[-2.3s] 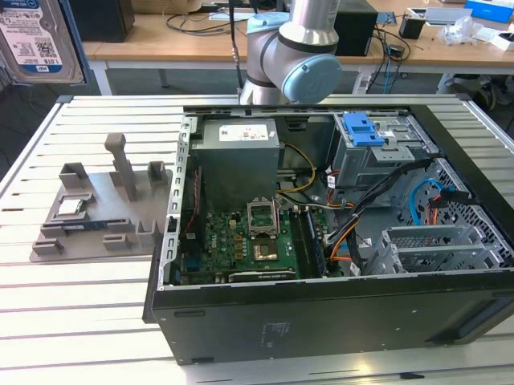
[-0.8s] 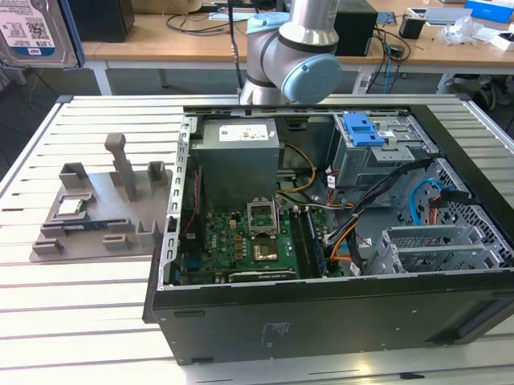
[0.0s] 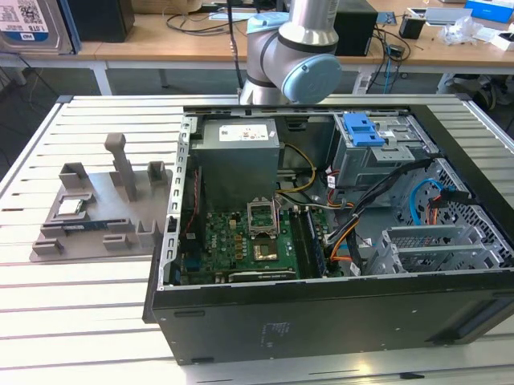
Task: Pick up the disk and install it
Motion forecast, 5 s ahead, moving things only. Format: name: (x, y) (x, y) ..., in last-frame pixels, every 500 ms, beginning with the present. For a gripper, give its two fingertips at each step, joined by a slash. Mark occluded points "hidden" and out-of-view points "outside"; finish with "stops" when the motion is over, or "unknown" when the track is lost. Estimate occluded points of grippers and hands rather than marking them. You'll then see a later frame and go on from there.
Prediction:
hard disk in blue caddy: (14, 0) (11, 0) (9, 0) (9, 0) (10, 0) (21, 0) (32, 0) (43, 0) (54, 0) (65, 0) (76, 0)

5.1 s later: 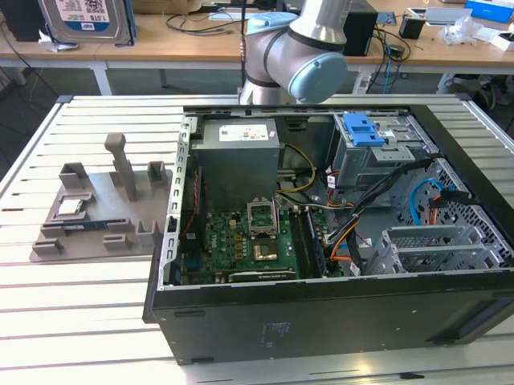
hard disk in blue caddy: (78, 0) (88, 0) (101, 0) (126, 0) (139, 0) (149, 0) (155, 0) (161, 0) (167, 0) (173, 0) (181, 1)

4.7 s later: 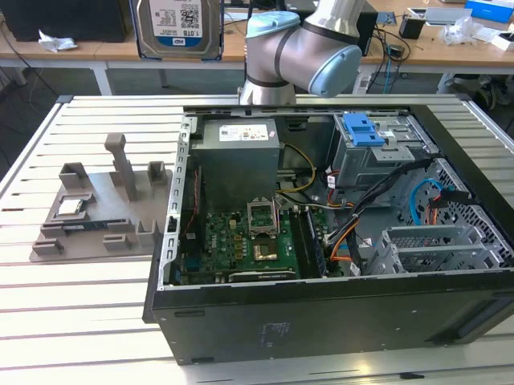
hard disk in blue caddy: (175, 0) (184, 1) (192, 2) (205, 4) (213, 6) (236, 12) (251, 17) (253, 19) (255, 20) (257, 25) (260, 30)

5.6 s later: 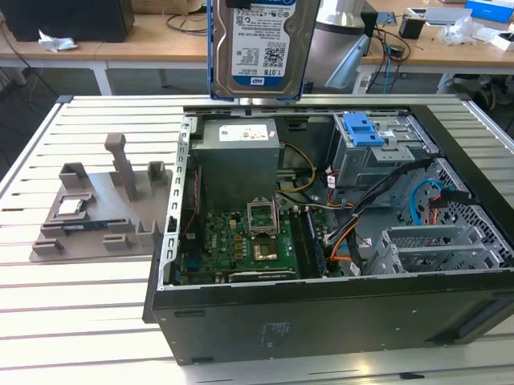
hard disk in blue caddy: (263, 35) (266, 39) (269, 43) (271, 46) (277, 49) (288, 55) (301, 63) (307, 68) (313, 73) (318, 78) (322, 82)
black robot gripper: (239, 6)/(239, 0) (240, 11)/(240, 0) (243, 15)/(243, 2) (246, 18)/(246, 4) (252, 22)/(252, 8) (263, 30)/(263, 14) (277, 39)/(275, 23) (284, 44)/(282, 28) (291, 51)/(288, 34) (295, 56)/(292, 39) (300, 62)/(297, 44)

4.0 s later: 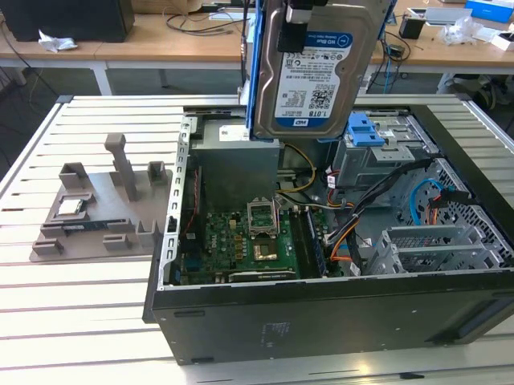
hard disk in blue caddy: (313, 73) (318, 78) (322, 82) (326, 87) (331, 95) (335, 102) (339, 107) (343, 111) (350, 116) (355, 119) (357, 121)
black robot gripper: (291, 51)/(288, 34) (295, 56)/(292, 39) (300, 62)/(297, 44) (304, 67)/(301, 49) (309, 76)/(306, 57) (314, 85)/(310, 65) (318, 92)/(314, 71) (321, 98)/(317, 77) (328, 103)/(324, 83) (334, 108)/(329, 87) (336, 111)/(331, 89)

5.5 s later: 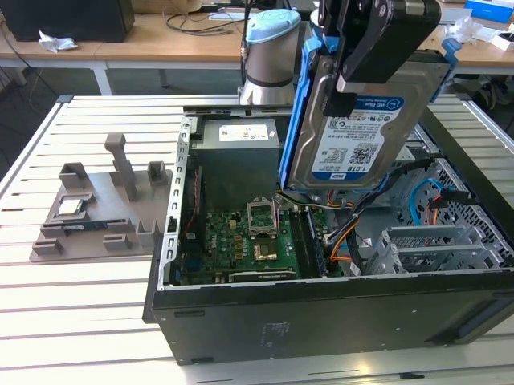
hard disk in blue caddy: (357, 124) (358, 128) (360, 132) (361, 136) (362, 141) (364, 146) (369, 151) (380, 153) (391, 154) (403, 155) (415, 155)
black robot gripper: (337, 115)/(332, 93) (337, 119)/(332, 97) (338, 124)/(333, 101) (339, 129)/(334, 106) (340, 134)/(335, 111) (342, 139)/(337, 116) (347, 147)/(341, 123) (359, 149)/(353, 125) (372, 150)/(365, 126) (386, 151)/(378, 127) (400, 153)/(391, 129)

